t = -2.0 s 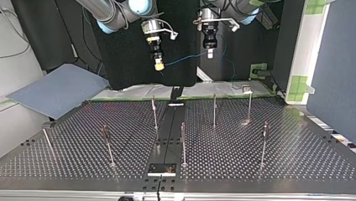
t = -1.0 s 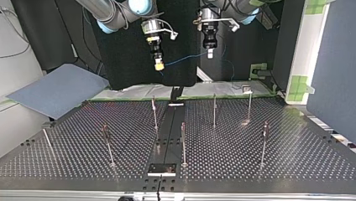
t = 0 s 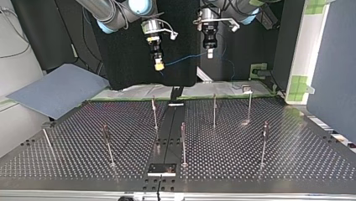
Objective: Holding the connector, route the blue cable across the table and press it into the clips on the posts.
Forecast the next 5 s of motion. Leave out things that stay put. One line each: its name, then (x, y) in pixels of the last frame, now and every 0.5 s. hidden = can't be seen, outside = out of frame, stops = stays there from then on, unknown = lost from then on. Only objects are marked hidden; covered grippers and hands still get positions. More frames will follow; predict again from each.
blue cable: (207, 55) (207, 55) (207, 55) (207, 55) (208, 55) (208, 54) (209, 53) (209, 53) (209, 53) (212, 53) (215, 61)
robot's left gripper: (210, 57) (210, 57) (210, 57) (210, 57) (210, 57) (209, 56) (209, 56) (209, 56) (209, 55) (218, 54) (225, 65)
robot's right gripper: (160, 66) (160, 66) (160, 66) (160, 66) (160, 66) (163, 64) (164, 59) (164, 59) (164, 59) (172, 69) (175, 73)

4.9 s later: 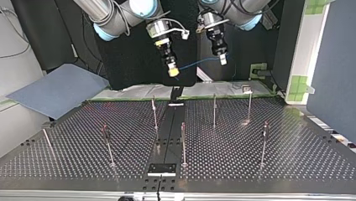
blue cable: (215, 60) (218, 64) (222, 69) (226, 78) (235, 88) (246, 101) (249, 111) (250, 114) (250, 116) (250, 120) (248, 125)
robot's left gripper: (223, 63) (233, 67) (246, 75) (257, 82) (270, 99) (286, 110) (285, 122) (288, 130) (288, 134) (292, 140) (288, 144)
robot's right gripper: (174, 71) (177, 78) (183, 81) (188, 92) (202, 96) (209, 105) (211, 117) (210, 118) (210, 119) (208, 123) (201, 129)

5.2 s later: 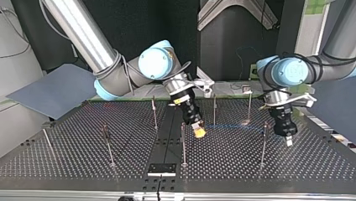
blue cable: (247, 127) (247, 126) (246, 125) (245, 123) (244, 123) (244, 123) (243, 123) (243, 125) (242, 125) (240, 116) (238, 108)
robot's left gripper: (290, 145) (293, 140) (286, 132) (274, 113) (275, 109) (258, 113) (253, 128) (248, 136) (248, 138) (246, 131) (238, 114)
robot's right gripper: (201, 129) (201, 129) (201, 127) (201, 126) (201, 126) (200, 126) (199, 127) (199, 127) (199, 127) (200, 125) (197, 115)

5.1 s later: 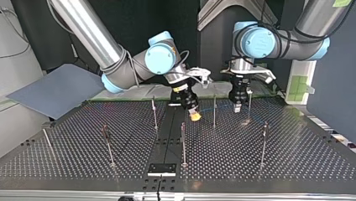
blue cable: (238, 106) (237, 100) (238, 96) (240, 94) (240, 96) (240, 101) (239, 108) (239, 110) (239, 109) (239, 107) (239, 105)
robot's left gripper: (237, 111) (233, 101) (232, 98) (230, 98) (230, 98) (228, 103) (229, 109) (232, 117) (229, 112) (229, 105) (224, 95)
robot's right gripper: (196, 113) (190, 102) (189, 97) (188, 95) (186, 98) (181, 100) (175, 104) (173, 108) (173, 108) (175, 107) (176, 106)

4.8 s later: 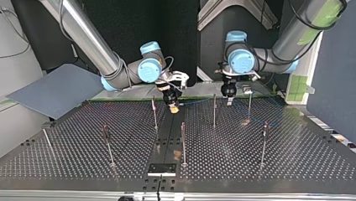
blue cable: (239, 106) (238, 104) (238, 104) (237, 105) (236, 105) (236, 106) (235, 106) (235, 107) (233, 107) (230, 107) (228, 109)
robot's left gripper: (227, 101) (221, 92) (210, 90) (206, 96) (198, 101) (194, 106) (194, 105) (195, 104) (196, 104) (198, 110) (202, 118)
robot's right gripper: (175, 106) (176, 105) (174, 106) (173, 106) (173, 107) (173, 107) (172, 107) (172, 107) (170, 111) (163, 116) (153, 123)

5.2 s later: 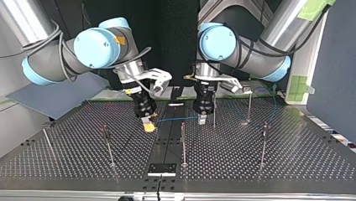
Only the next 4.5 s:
blue cable: (228, 110) (226, 111) (224, 112) (221, 115) (218, 115) (215, 113) (213, 109) (211, 106) (208, 105) (206, 104)
robot's left gripper: (202, 123) (199, 128) (199, 136) (201, 143) (201, 139) (203, 130) (195, 118) (186, 116) (161, 117) (155, 124)
robot's right gripper: (152, 123) (152, 123) (149, 127) (141, 131) (136, 134) (132, 135) (128, 136) (124, 138) (119, 140) (117, 140)

